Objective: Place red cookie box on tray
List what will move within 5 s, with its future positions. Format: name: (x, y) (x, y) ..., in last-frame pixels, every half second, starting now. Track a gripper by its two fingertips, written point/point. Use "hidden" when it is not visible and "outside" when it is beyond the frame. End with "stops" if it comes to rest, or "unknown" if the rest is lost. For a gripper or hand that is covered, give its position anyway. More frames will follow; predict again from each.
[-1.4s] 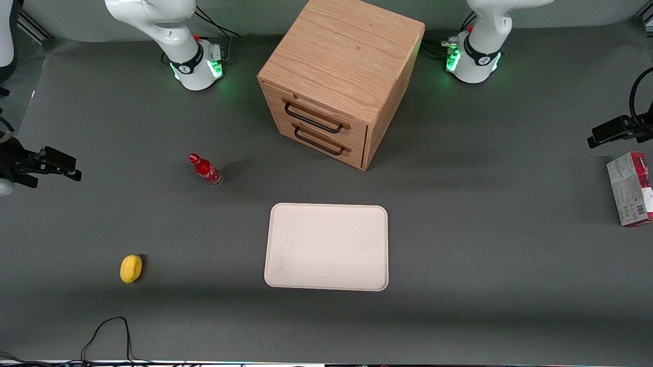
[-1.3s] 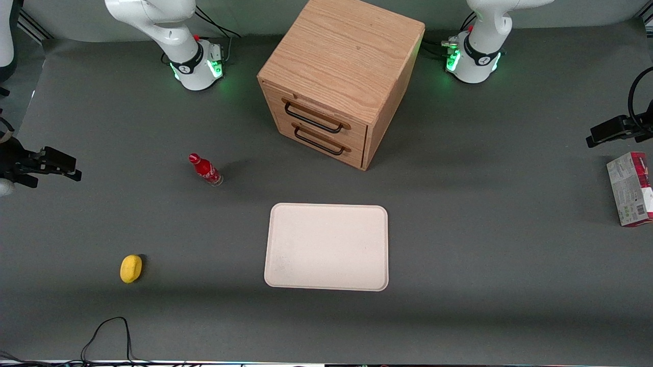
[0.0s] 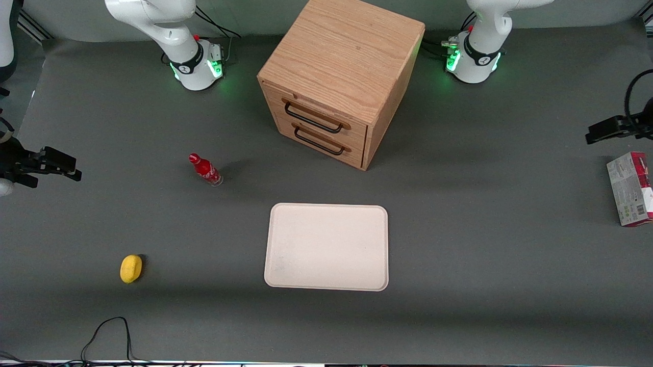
red and white cookie box: (632, 189) (632, 189) (632, 189) (632, 189) (632, 189) (632, 189) (632, 189) (632, 189) (646, 188) (651, 174) (632, 166)
gripper: (590, 139)/(635, 134) outside outside outside outside (621, 174)/(651, 174) (615, 180)/(644, 180) (629, 182)/(636, 183) (645, 182)/(647, 182) outside (644, 156)/(647, 156)

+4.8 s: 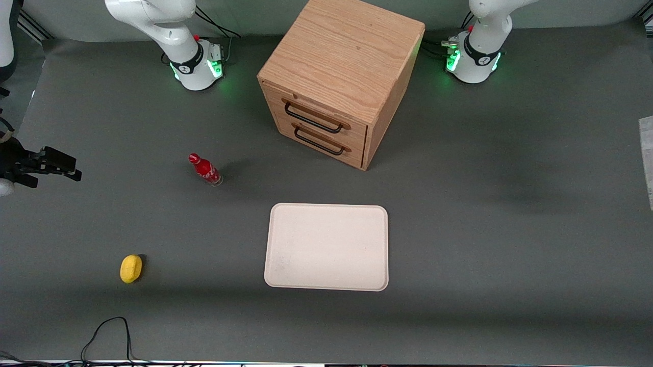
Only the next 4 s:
red and white cookie box: (652, 163) (555, 186) (433, 224) (389, 244) (382, 244) stops
gripper: outside (544, 168)/(546, 168) (416, 218)/(418, 218) (383, 240)/(384, 240) (378, 241)/(380, 241) (376, 241)/(379, 241) (365, 239)/(391, 242) (372, 243)/(403, 245) (440, 216)/(475, 217)

